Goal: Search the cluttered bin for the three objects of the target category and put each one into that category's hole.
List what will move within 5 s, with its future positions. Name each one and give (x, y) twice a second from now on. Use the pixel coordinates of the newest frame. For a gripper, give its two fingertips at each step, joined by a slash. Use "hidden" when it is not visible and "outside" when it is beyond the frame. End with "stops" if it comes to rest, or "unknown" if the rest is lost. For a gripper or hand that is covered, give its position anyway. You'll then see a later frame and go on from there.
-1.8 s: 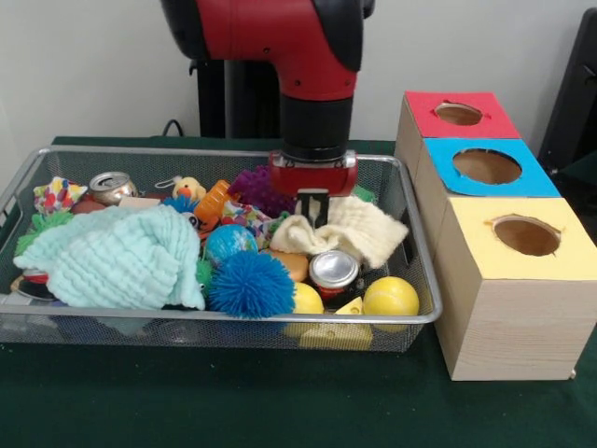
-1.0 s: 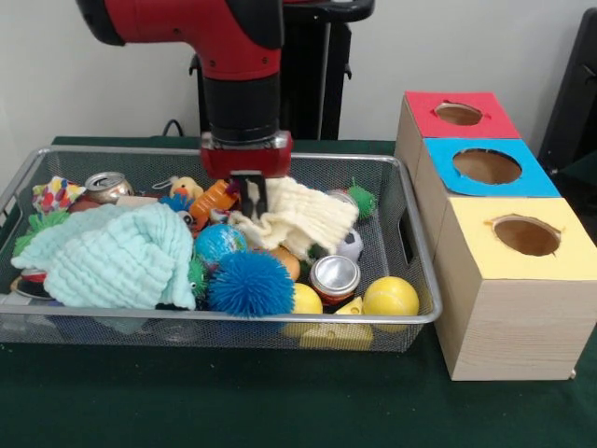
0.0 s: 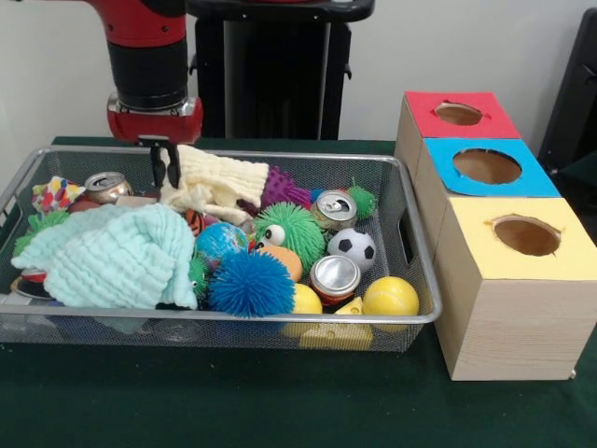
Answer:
cream cloth: (213, 183) (243, 182) (301, 189) (338, 179) (333, 176) (332, 173) (320, 156) (341, 180) stops
robot gripper: (160, 188)/(174, 188) (213, 175)/(230, 177) (313, 173)/(330, 168) (354, 161)/(370, 158) (342, 155)/(358, 152) (341, 148)/(358, 147) (322, 127)/(345, 127) (303, 119)/(349, 122) (284, 121)/(330, 126) (221, 164)/(271, 169) (181, 219)/(232, 224)

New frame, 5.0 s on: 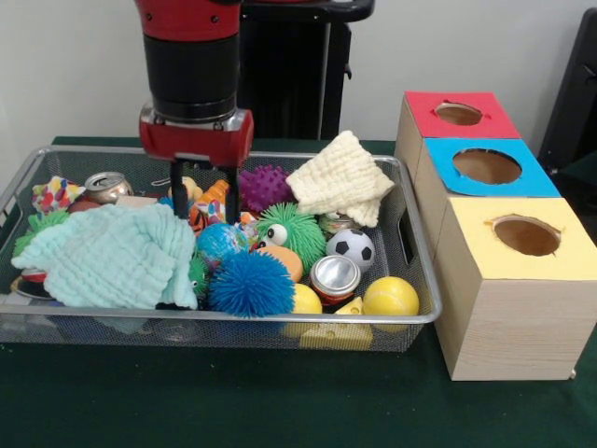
mint green cloth: (115, 257) (115, 257) (115, 257) (115, 257) (116, 256) (119, 254) (125, 251) (125, 251) (133, 248) (186, 227) (302, 185)
crumpled polka-dot paper: hidden hidden hidden hidden hidden (112, 276) (112, 274) (112, 274) (115, 270) (126, 259) (139, 275)
globe ball: (222, 246) (222, 246) (222, 246) (222, 246) (224, 246) (235, 241) (275, 237) (264, 234) (252, 242) (258, 238) (273, 235)
robot gripper: (181, 219)/(232, 224) (148, 240)/(201, 245) (107, 243)/(160, 249) (80, 233)/(132, 239) (99, 223)/(150, 228) (120, 220)/(169, 225) (131, 228)/(181, 233) (146, 229)/(170, 233) (157, 222)/(176, 225) (203, 183)/(223, 186) (302, 130)/(322, 133)

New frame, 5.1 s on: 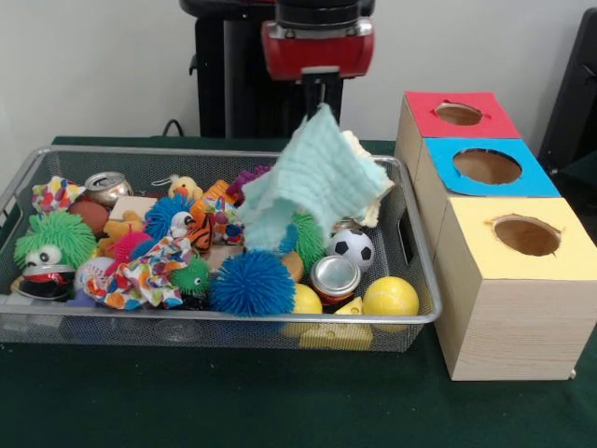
mint green cloth: (313, 181) (363, 174) (336, 178) (314, 193) (315, 203) stops
globe ball: (274, 235) (281, 233) (258, 243) (253, 238) stops
robot gripper: (312, 125)/(332, 128) (353, 115)/(374, 118) (330, 124)/(351, 127) (298, 140)/(330, 143) (281, 145)/(326, 147) (269, 151)/(317, 152) (228, 177)/(280, 180) (161, 212)/(216, 217) (125, 239)/(181, 245) (124, 257)/(180, 263) (123, 269)/(176, 274)

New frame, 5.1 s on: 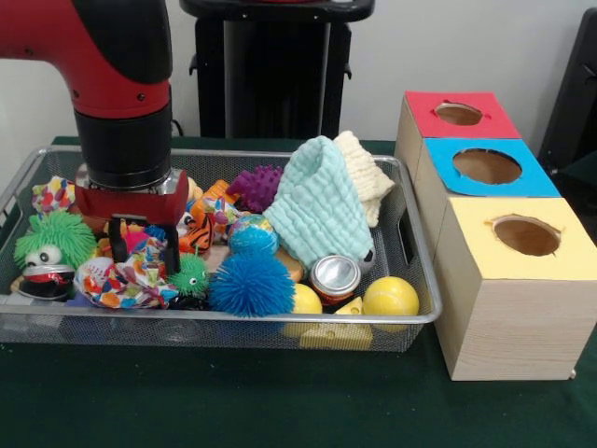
crumpled polka-dot paper: (129, 279) (117, 278) (111, 273) (129, 252) (151, 194) (189, 143) (235, 155) (248, 189) (239, 193) (236, 194) (229, 196)
robot gripper: (121, 271)/(173, 276) (110, 274)/(156, 278) (113, 265)/(144, 269) (129, 238)/(150, 240) (147, 178)/(167, 181) (183, 126)/(203, 128) (217, 129)/(249, 132) (230, 160)/(277, 162) (223, 177)/(271, 178) (193, 191)/(240, 192) (159, 207)/(208, 210)

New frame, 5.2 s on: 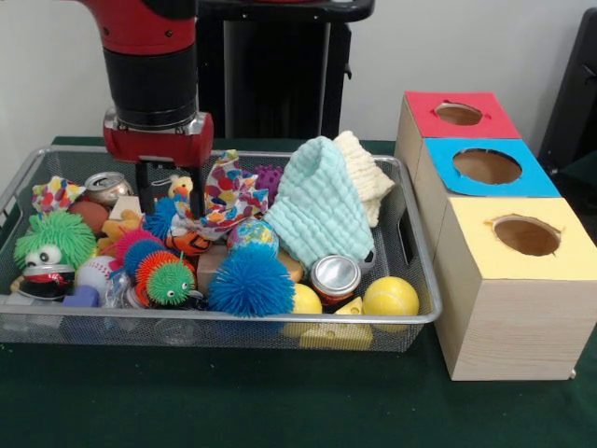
robot gripper: (147, 215)/(198, 218) (125, 235)/(179, 240) (86, 250)/(142, 257) (53, 254)/(108, 261) (45, 256)/(98, 263) (68, 261)/(119, 268) (92, 279)/(143, 284) (102, 291)/(152, 295) (111, 291)/(161, 295) (112, 292)/(162, 295) (115, 293)/(155, 297)

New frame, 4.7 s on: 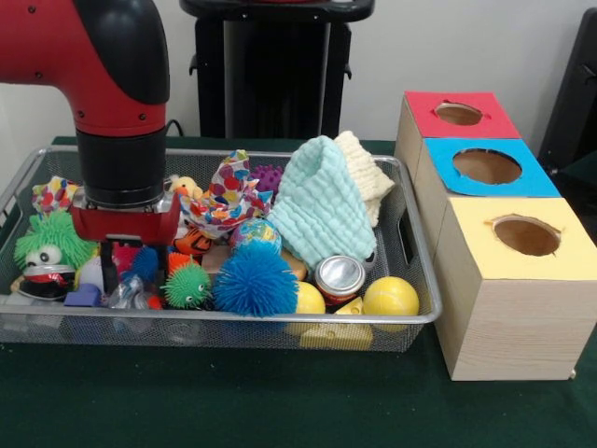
crushed clear plastic bottle: (130, 306) (129, 308) (134, 308) (137, 297) (135, 233) (113, 168) (131, 124) (229, 103) (314, 100) (377, 114) (419, 112)
multicoloured spiky caterpillar toy: (161, 273) (161, 273) (164, 272) (167, 266) (174, 258) (146, 285) stops
robot gripper: (111, 292)/(161, 296) (116, 293)/(152, 298) (126, 293)/(151, 297) (131, 279)/(152, 283) (130, 217)/(150, 222) (109, 145)/(132, 151) (129, 101)/(153, 107) (230, 81)/(253, 86) (317, 81)/(338, 85) (381, 100)/(401, 102) (425, 100)/(445, 101)

